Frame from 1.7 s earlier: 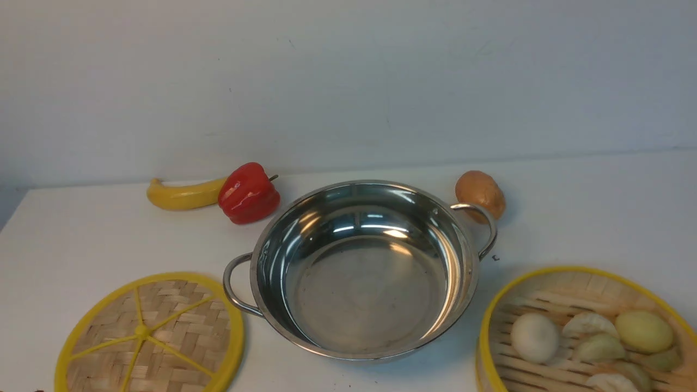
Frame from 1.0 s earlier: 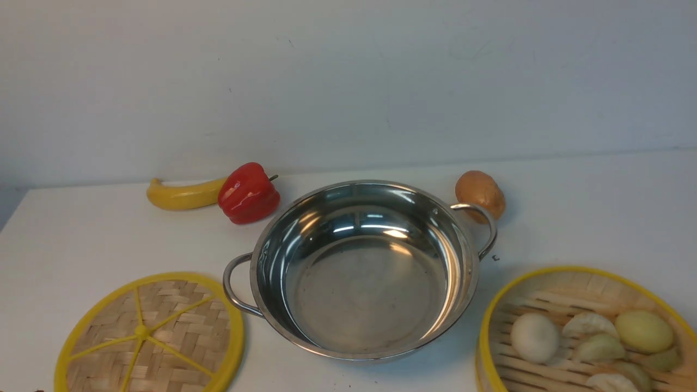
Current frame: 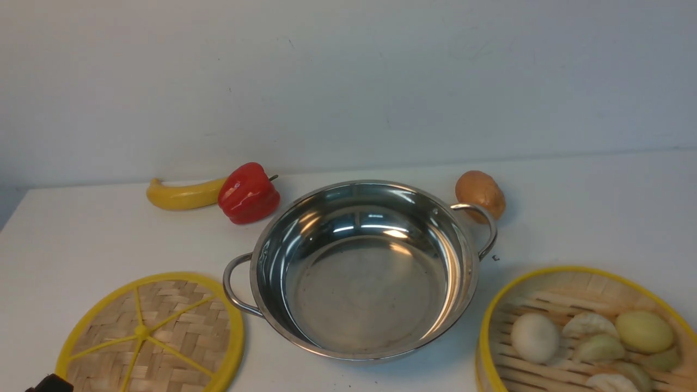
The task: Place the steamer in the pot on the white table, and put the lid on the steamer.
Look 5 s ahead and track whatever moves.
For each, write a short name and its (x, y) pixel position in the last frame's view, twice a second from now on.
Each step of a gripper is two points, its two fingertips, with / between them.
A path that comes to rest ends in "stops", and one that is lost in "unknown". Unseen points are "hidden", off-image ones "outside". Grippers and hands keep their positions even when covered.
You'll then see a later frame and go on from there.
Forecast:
bamboo steamer basket with dumplings: (592, 351) (592, 351) (592, 351) (592, 351) (592, 351) (593, 351) (594, 351) (607, 351) (629, 330) (614, 268) (515, 213)
robot's left gripper: outside/(63, 385) outside outside (51, 360)/(77, 353) (67, 372)/(100, 367) (63, 371)/(96, 367) (63, 371)/(96, 367) (63, 370)/(96, 366) stops
robot's right gripper: outside outside outside outside outside outside (688, 359)/outside outside outside outside (631, 196)/(637, 195)

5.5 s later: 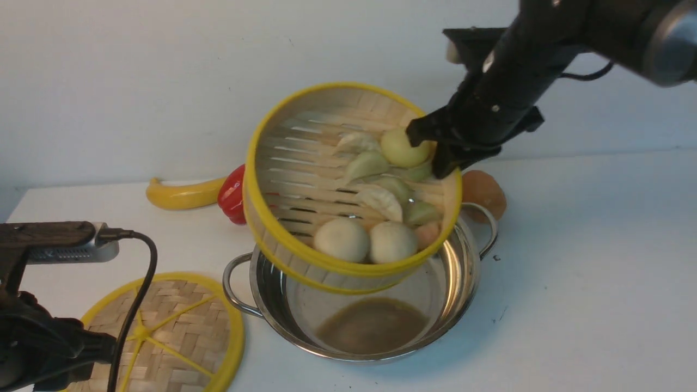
bamboo steamer basket with dumplings: (352, 187) (350, 236) (360, 256) (364, 262) (362, 261) (363, 264) stops
robot's left gripper: (65, 365)/(98, 361) (66, 363)/(98, 359) (66, 359)/(99, 355) (66, 359)/(99, 355) (66, 359)/(99, 355) (66, 359)/(99, 355) (66, 359)/(99, 355) (67, 359)/(99, 355) (83, 325)/(113, 321) (118, 313)/(156, 308) (131, 328)/(166, 323)
robot's right gripper: (440, 173)/(445, 172) (426, 214)/(430, 213) (433, 230)/(437, 229) (437, 235)/(441, 233) (434, 236)/(438, 235) (433, 236)/(437, 235) (436, 247)/(441, 246) (435, 233)/(453, 227) (460, 137)/(488, 126) outside outside

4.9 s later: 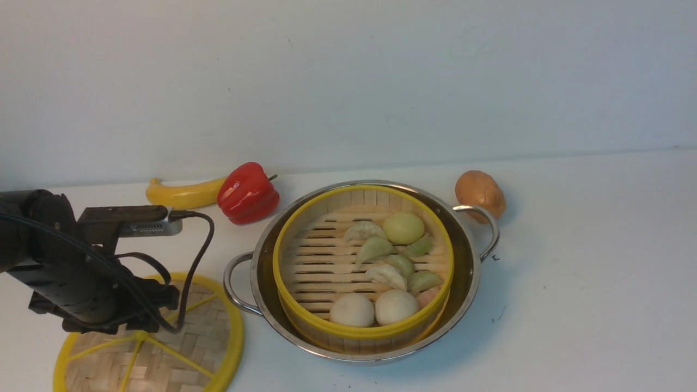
woven lid with yellow rim: (149, 347) (147, 351) (137, 329) (122, 290) (201, 263) (344, 243) (362, 248) (360, 254) stops
robot's left gripper: (128, 323)/(164, 318) (146, 328)/(165, 325) (123, 328)/(136, 326) (79, 291)/(95, 289) (224, 185)/(237, 185) (349, 203)/(360, 205) (371, 212)/(382, 214) (372, 217)/(382, 221) (375, 226)/(386, 230) (376, 227)/(387, 231) (363, 223)/(402, 239)

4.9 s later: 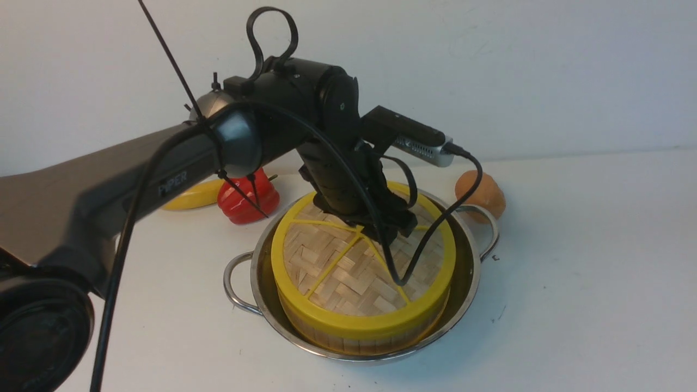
robot's left gripper: (366, 224)/(399, 238) (342, 168)/(389, 192) (230, 39)/(232, 40) (28, 294)/(29, 294) outside outside outside outside outside stops

